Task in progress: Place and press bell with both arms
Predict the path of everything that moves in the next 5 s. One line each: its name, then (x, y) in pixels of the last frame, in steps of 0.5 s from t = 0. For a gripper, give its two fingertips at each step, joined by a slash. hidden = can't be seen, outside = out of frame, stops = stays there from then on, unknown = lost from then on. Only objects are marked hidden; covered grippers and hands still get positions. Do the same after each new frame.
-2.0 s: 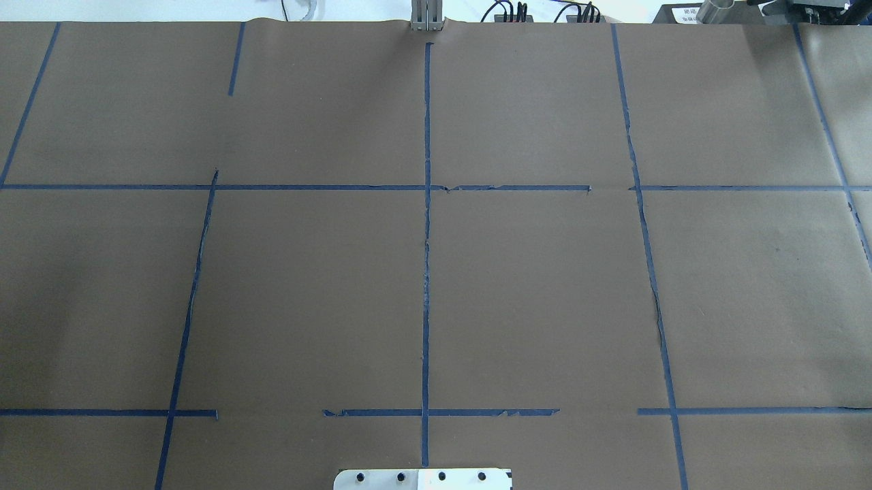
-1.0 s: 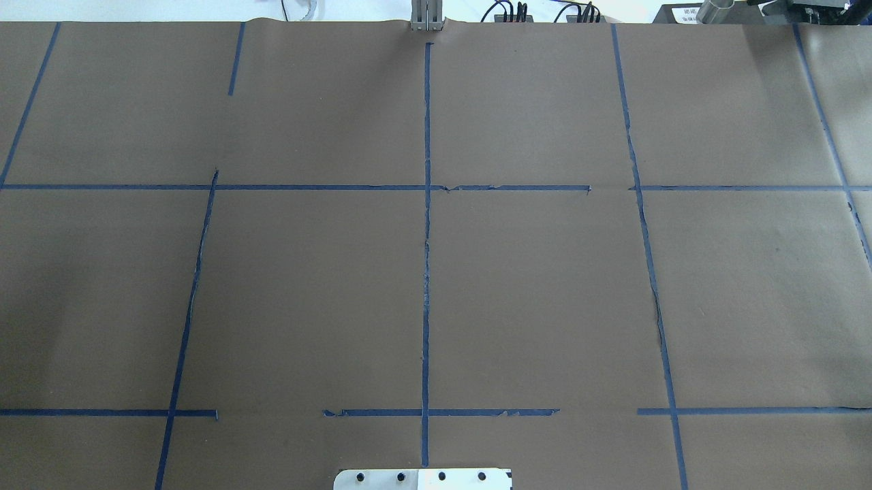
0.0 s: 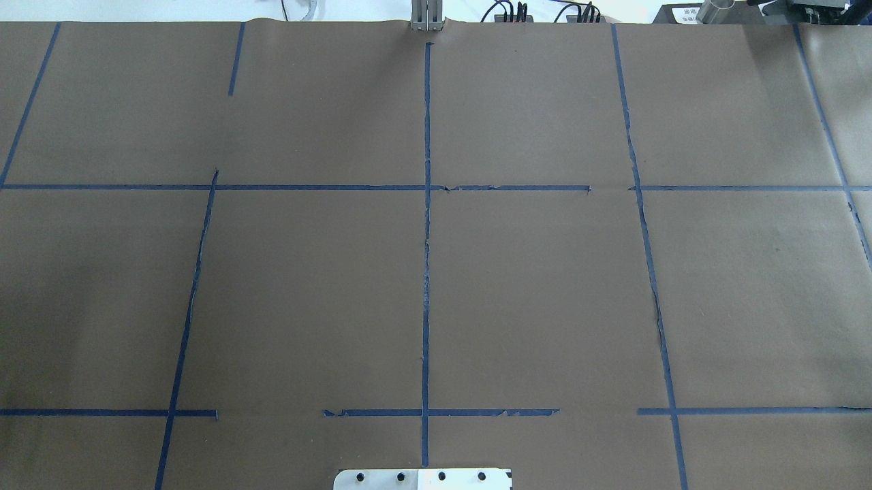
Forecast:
blue call bell: hidden (14, 343) (87, 289) (195, 252) (303, 235) (407, 218) hidden hidden hidden (428, 242) (428, 242)
robot's left gripper: outside outside (68, 291)/(103, 297) (183, 244)/(220, 249) (303, 227)/(341, 229) (386, 222)/(422, 223) (408, 239)/(442, 240) (411, 246)/(445, 246) (411, 246)/(446, 246) (402, 226)/(451, 226) (361, 195)/(412, 191)
robot's right gripper: outside outside outside outside outside outside outside outside outside outside (792, 204)/(843, 201)

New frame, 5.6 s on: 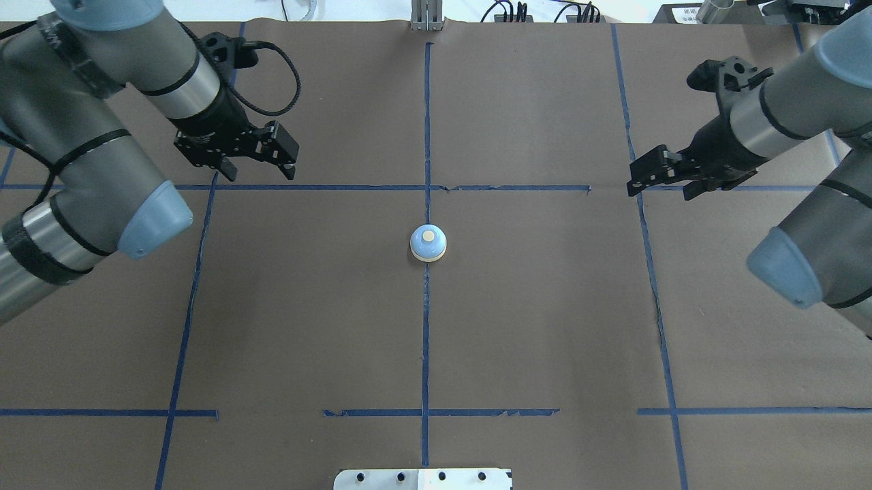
robot's left gripper: (237, 177)/(291, 175) (136, 186)/(190, 191) (50, 200)/(104, 211) (9, 208)/(63, 220) outside/(25, 215) outside/(14, 216) outside/(11, 218) outside/(11, 217) outside/(5, 223) stops
robot's right gripper: (628, 193)/(680, 196) (524, 226)/(578, 229) (474, 234)/(514, 238) (451, 236)/(458, 236) (431, 232)/(431, 232) (425, 229)/(425, 229) (427, 231)/(427, 231) (430, 236)/(430, 236) (427, 235)/(427, 235) (430, 228)/(430, 228) (438, 199)/(438, 199)

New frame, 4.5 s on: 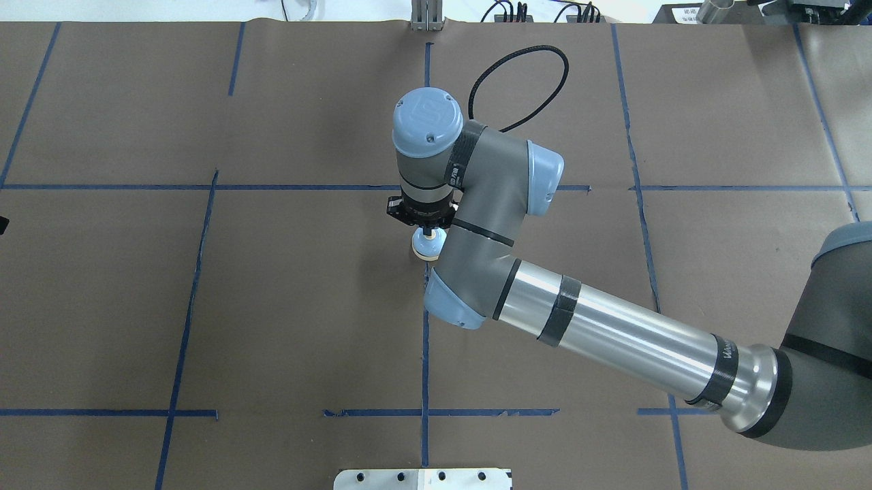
robot's left gripper: outside/(1, 227) outside/(2, 228) outside/(2, 228) outside/(1, 229) outside outside outside outside outside stops
robot's right gripper: (429, 229)/(429, 229) (437, 200)/(437, 200) (462, 196)/(462, 196) (565, 181)/(565, 181) (701, 174)/(701, 174) (828, 186)/(828, 186) outside outside outside outside outside

